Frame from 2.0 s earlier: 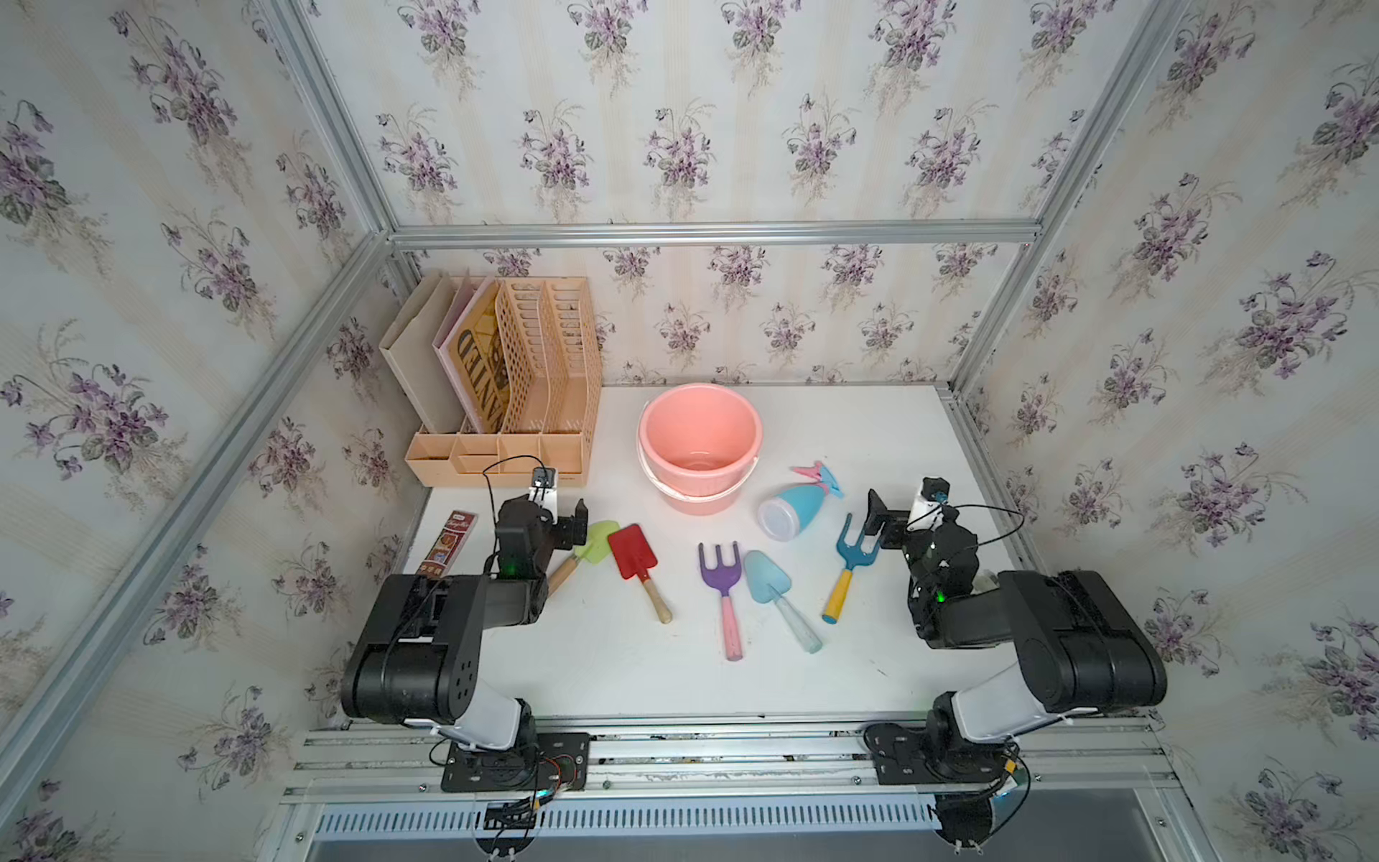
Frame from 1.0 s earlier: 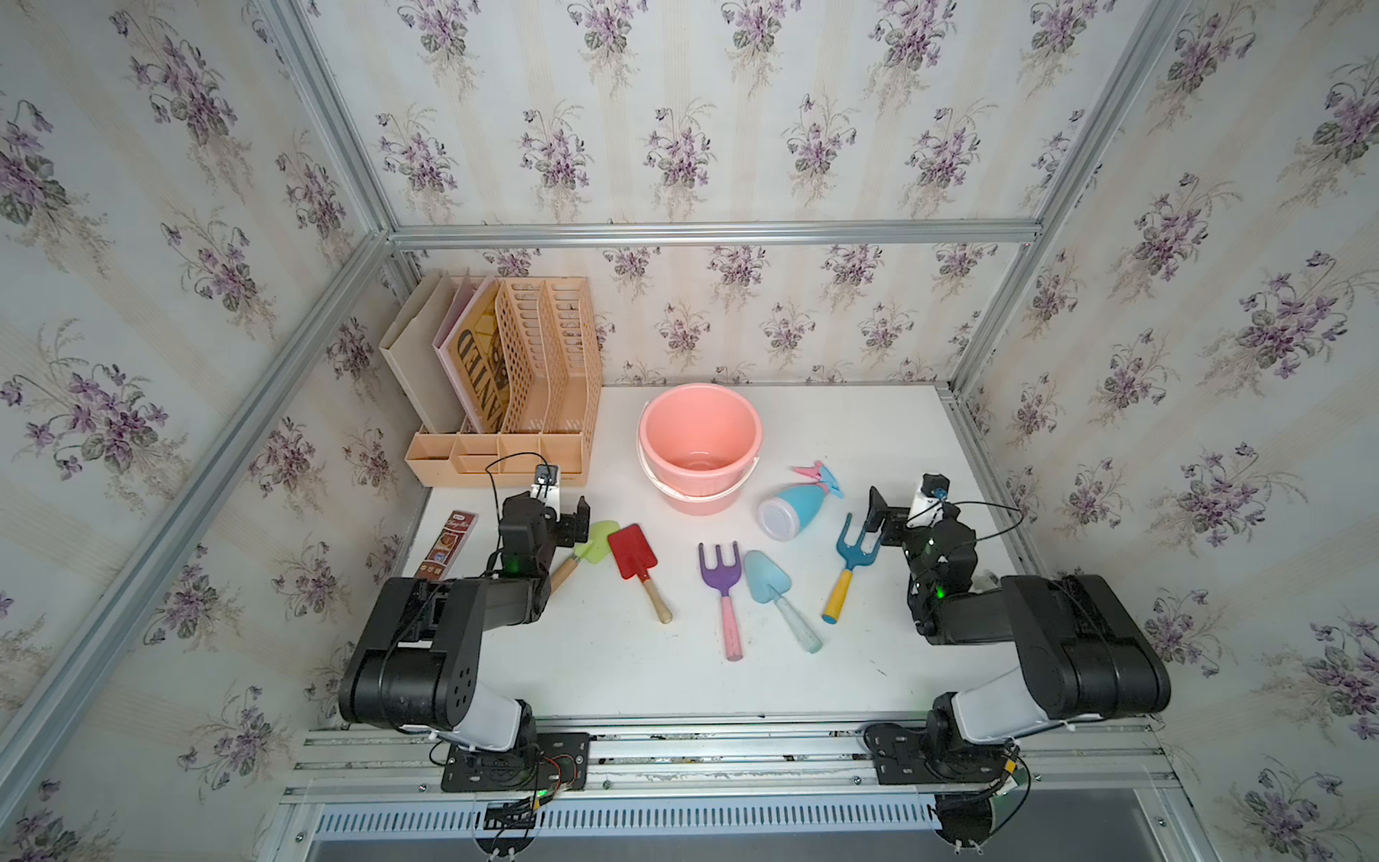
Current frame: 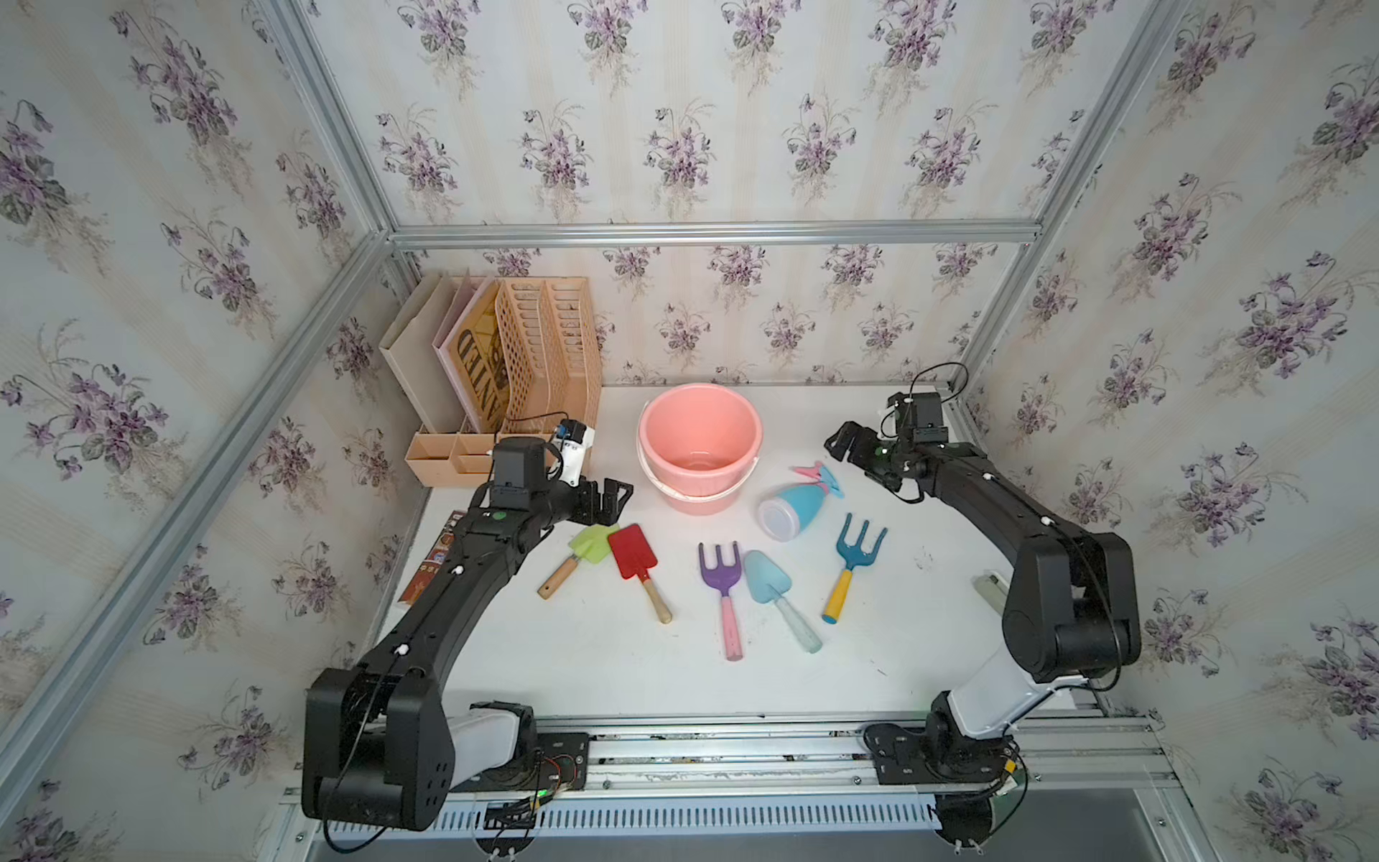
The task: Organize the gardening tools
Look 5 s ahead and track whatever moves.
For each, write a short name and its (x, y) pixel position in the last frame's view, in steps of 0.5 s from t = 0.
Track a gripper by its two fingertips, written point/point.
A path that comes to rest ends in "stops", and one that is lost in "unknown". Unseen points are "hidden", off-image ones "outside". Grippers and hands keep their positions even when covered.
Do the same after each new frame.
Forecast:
blue spray bottle: (797, 502) (798, 504) (799, 505) (800, 509) (803, 514) (812, 502) (825, 468) (834, 437) hidden (840, 401) (840, 409)
robot's right gripper: (825, 444)/(863, 466) (802, 441)/(837, 472) (802, 480)/(833, 508) (809, 491)/(830, 509) (817, 496)/(826, 504) (828, 475)/(840, 485) (845, 429)/(859, 438) (860, 398)/(874, 406) (847, 383)/(861, 389) stops

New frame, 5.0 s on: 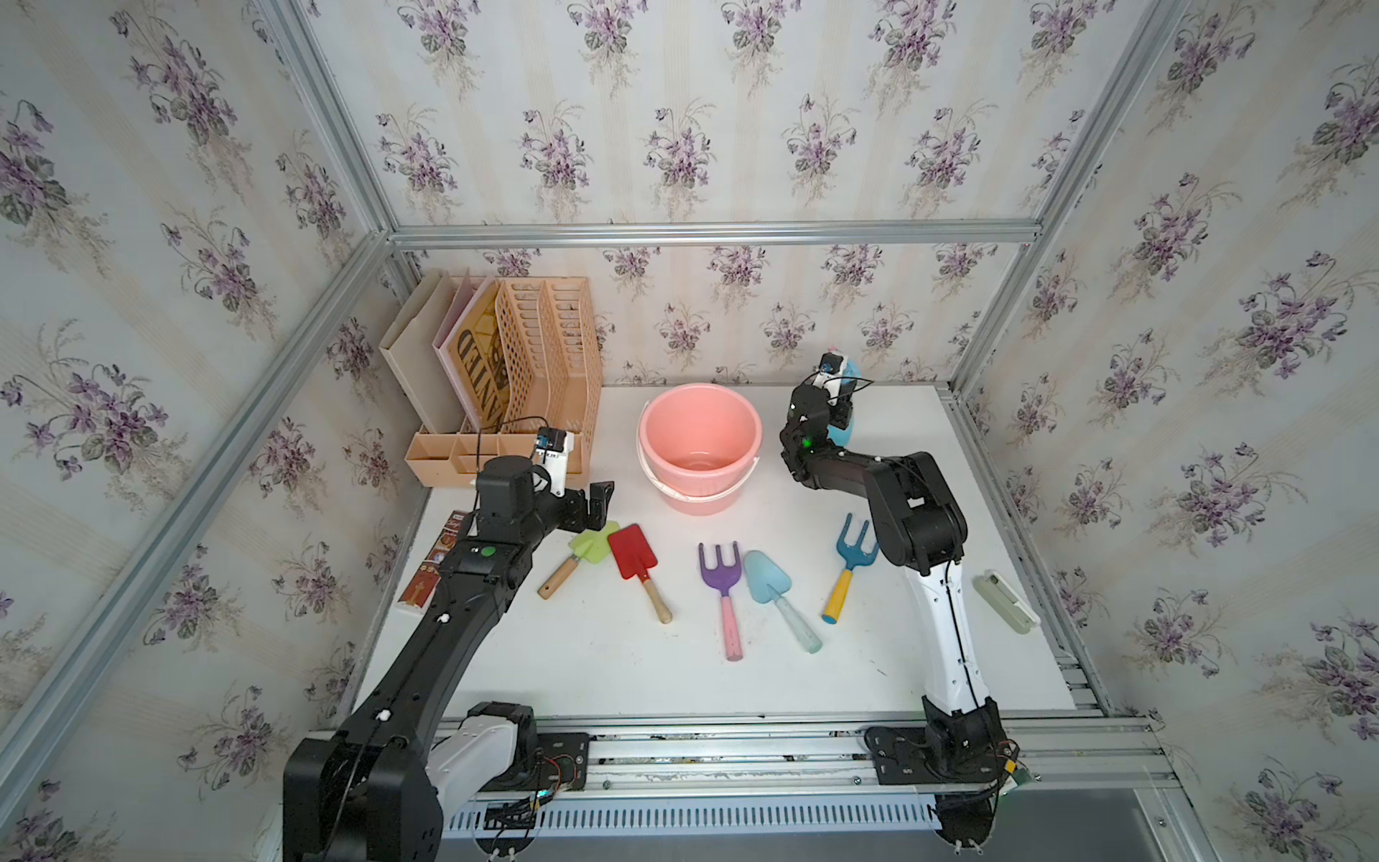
robot's right gripper: (841, 375)/(854, 381) (842, 384)/(855, 390) (838, 391)/(857, 399) (825, 388)/(863, 403) (814, 390)/(857, 404) (812, 392)/(855, 404) (831, 438)/(860, 449) (819, 438)/(846, 452) (813, 421)/(839, 435) (821, 418)/(848, 432) (811, 435)/(853, 450)

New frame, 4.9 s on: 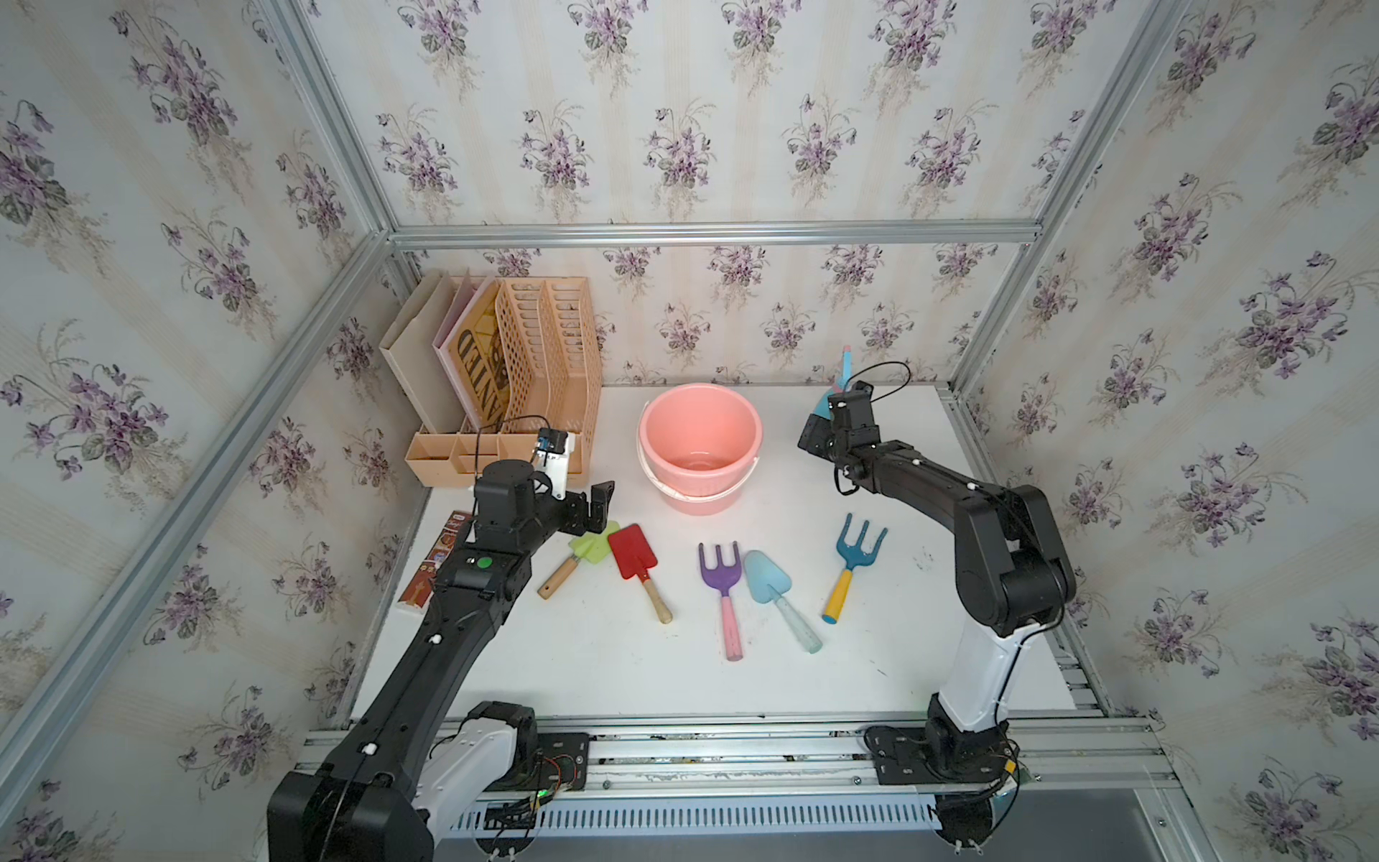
blue rake with yellow handle: (849, 567) (849, 567) (849, 567) (849, 567) (849, 567) (849, 567) (849, 567) (849, 567) (847, 567) (843, 562) (823, 527)
robot's left gripper: (559, 473)/(612, 485) (559, 498)/(612, 507) (586, 504)/(633, 515) (603, 511)/(645, 523) (605, 514)/(646, 526) (604, 514)/(646, 527) (604, 514)/(645, 526) (603, 514)/(645, 526) (603, 514)/(645, 526) (602, 511)/(644, 524) (621, 497)/(661, 512)
robot's right gripper: (809, 428)/(848, 443) (806, 472)/(853, 487) (819, 512)/(866, 534) (841, 561)/(875, 578) (839, 565)/(866, 577) (836, 575)/(859, 587) (833, 585)/(856, 597) (828, 586)/(851, 598) (828, 594)/(847, 604) (824, 581)/(836, 586) (814, 556)/(827, 559)

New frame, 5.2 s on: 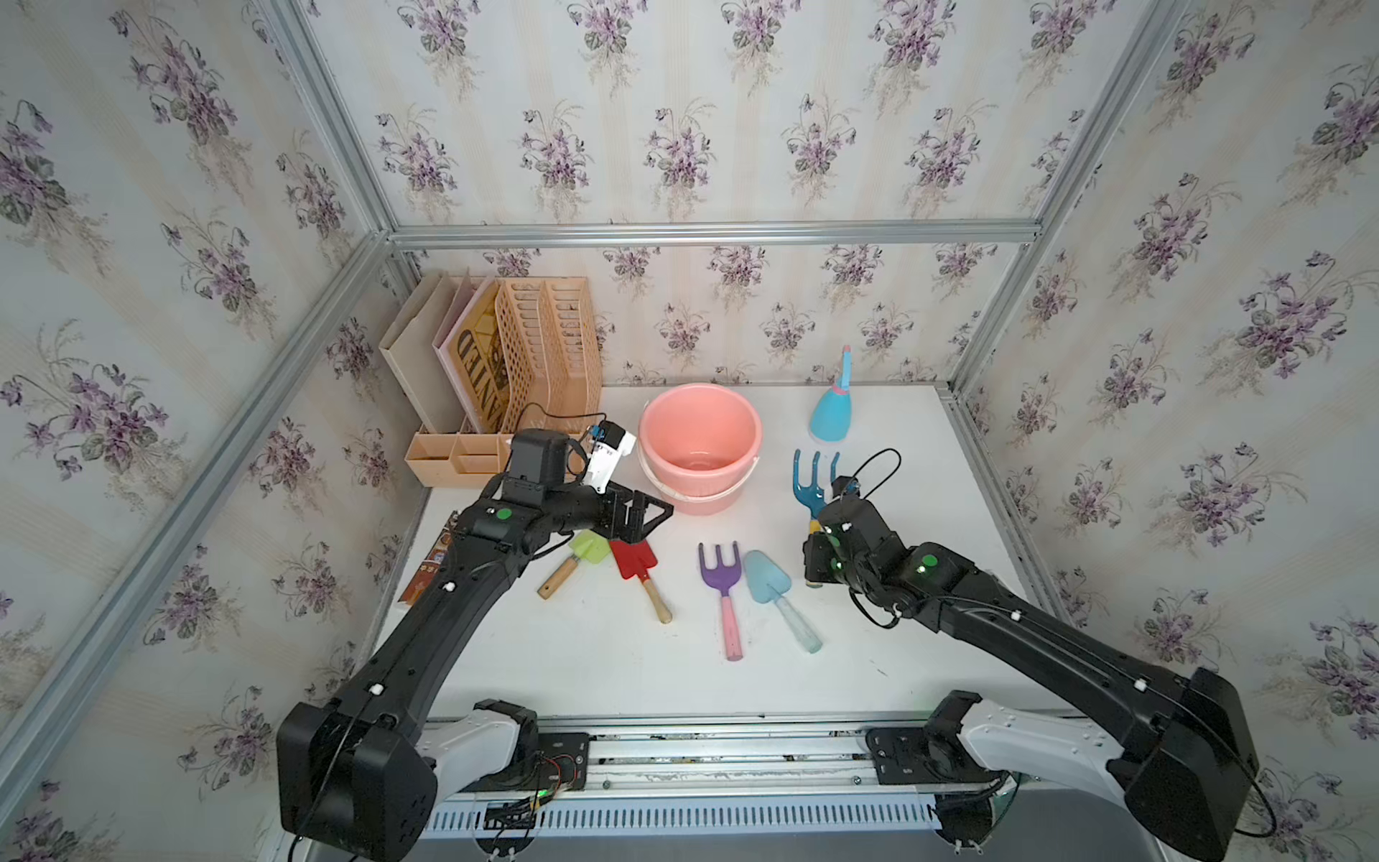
blue rake with yellow handle: (814, 511) (781, 478) (736, 459) (715, 447) (713, 438) (712, 426) (703, 406) (702, 396) (703, 405) (706, 409) (706, 432)
robot's left gripper: (633, 494)/(671, 509) (667, 474)/(695, 486) (702, 455)/(718, 472) (717, 447)/(725, 457) (722, 447)/(723, 449) (721, 436)/(723, 440) (709, 409)/(714, 412) (705, 397)/(710, 401) (705, 404)/(711, 408) stops
robot's right gripper: (806, 546)/(819, 547) (780, 522)/(793, 518) (730, 500)/(741, 494) (709, 493)/(719, 486) (706, 486)/(717, 479) (696, 489)/(722, 473) (736, 487)/(778, 469) (764, 486)/(810, 472) stops

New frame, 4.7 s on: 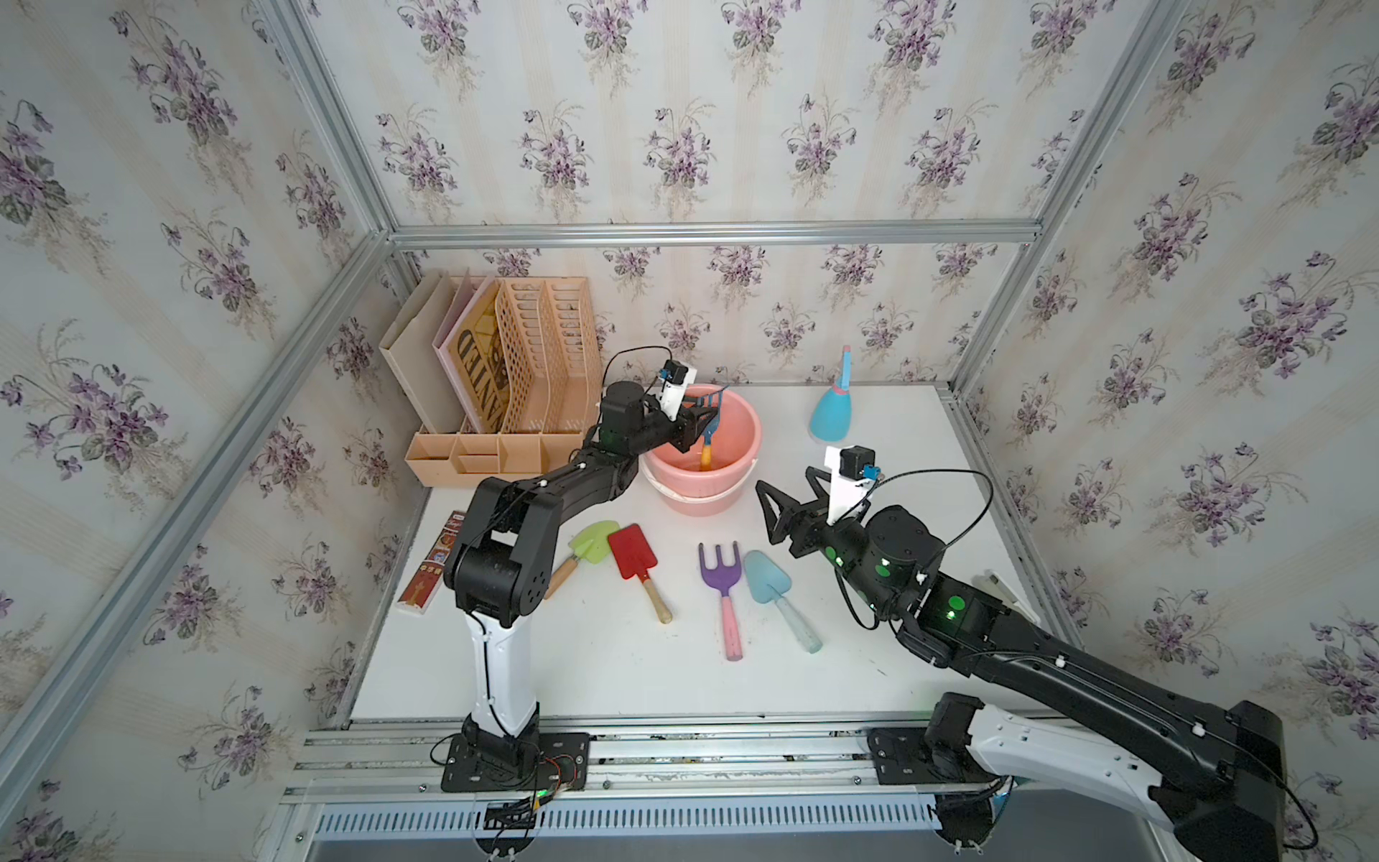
green trowel with wooden handle: (582, 554) (582, 554) (582, 554) (582, 554) (582, 554) (582, 554) (582, 554) (582, 554) (583, 554) (584, 530) (609, 472)
robot's left gripper: (704, 400)/(717, 410) (693, 393)/(718, 411) (673, 364)/(713, 394) (639, 430)/(682, 460) (603, 494)/(651, 513) (570, 527)/(617, 542) (552, 561)/(590, 574) (560, 562)/(584, 572) (568, 566)/(581, 572) (569, 548)/(580, 552) (580, 489)/(592, 492)
robot's right gripper: (759, 483)/(806, 470) (758, 484)/(805, 471) (746, 486)/(795, 473) (746, 510)/(791, 496) (752, 537)/(797, 522) (752, 548)/(793, 535) (752, 548)/(791, 536) (757, 543)/(796, 532) (764, 539)/(803, 529) (762, 541)/(801, 531) (754, 545)/(790, 534)

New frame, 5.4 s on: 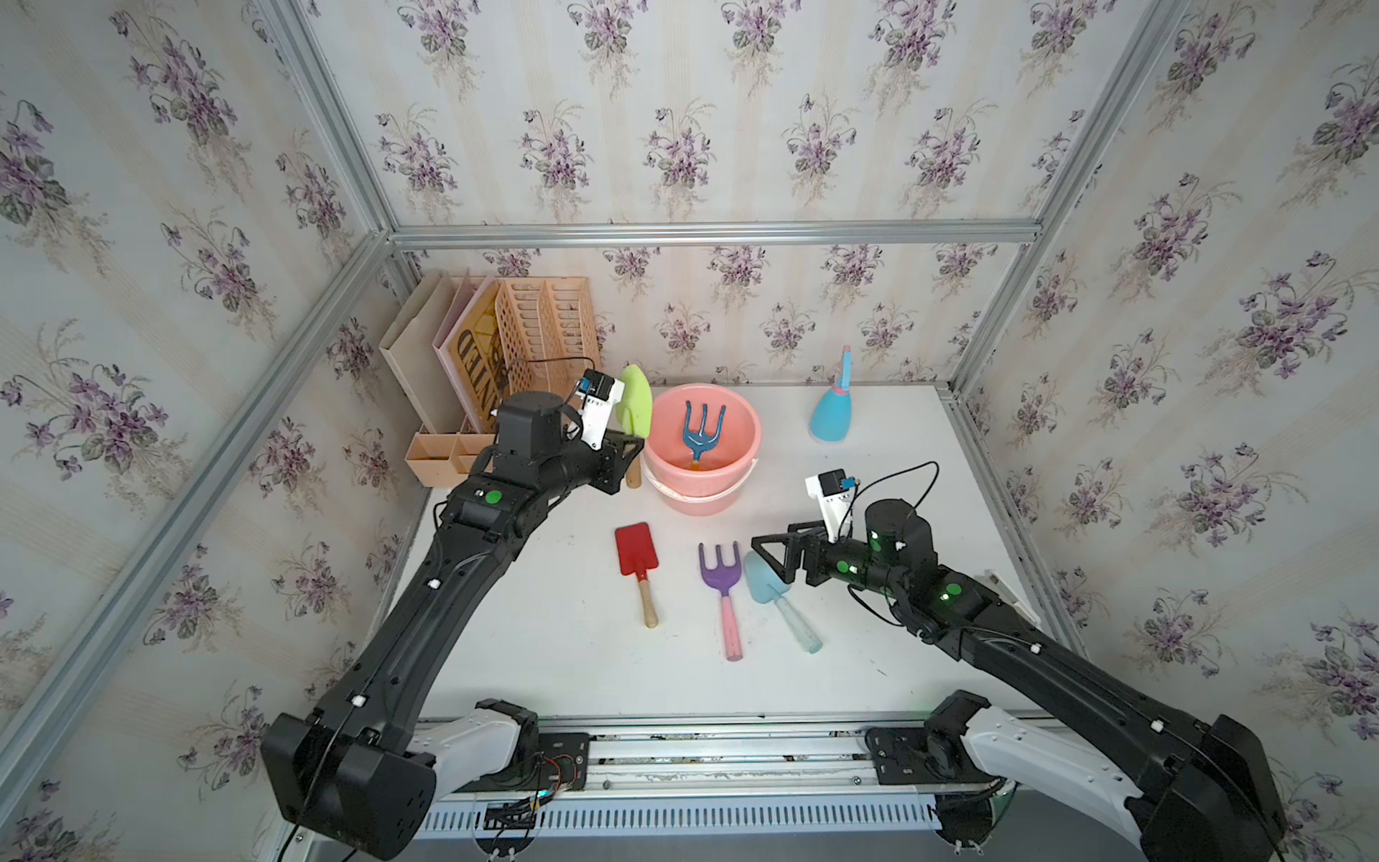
green trowel with wooden handle: (634, 420) (684, 370) (715, 391) (726, 409) (730, 424) (728, 437) (719, 450) (710, 458) stops
robot's left gripper: (630, 437)/(641, 441) (684, 377)/(695, 382) (711, 399)/(721, 404) (727, 419)/(736, 424) (729, 429)/(738, 435) (722, 427)/(743, 439) (699, 403)/(740, 427) (677, 397)/(722, 425) (675, 445)/(717, 475) (678, 473)/(716, 501) (676, 480)/(714, 506)
robot's right gripper: (753, 542)/(787, 529) (758, 538)/(792, 525) (761, 536)/(797, 525) (762, 537)/(799, 526) (763, 536)/(800, 526) (764, 536)/(801, 525) (765, 533)/(803, 525) (771, 551)/(813, 547) (768, 609)/(811, 596) (781, 632)/(813, 622) (780, 633)/(810, 624)

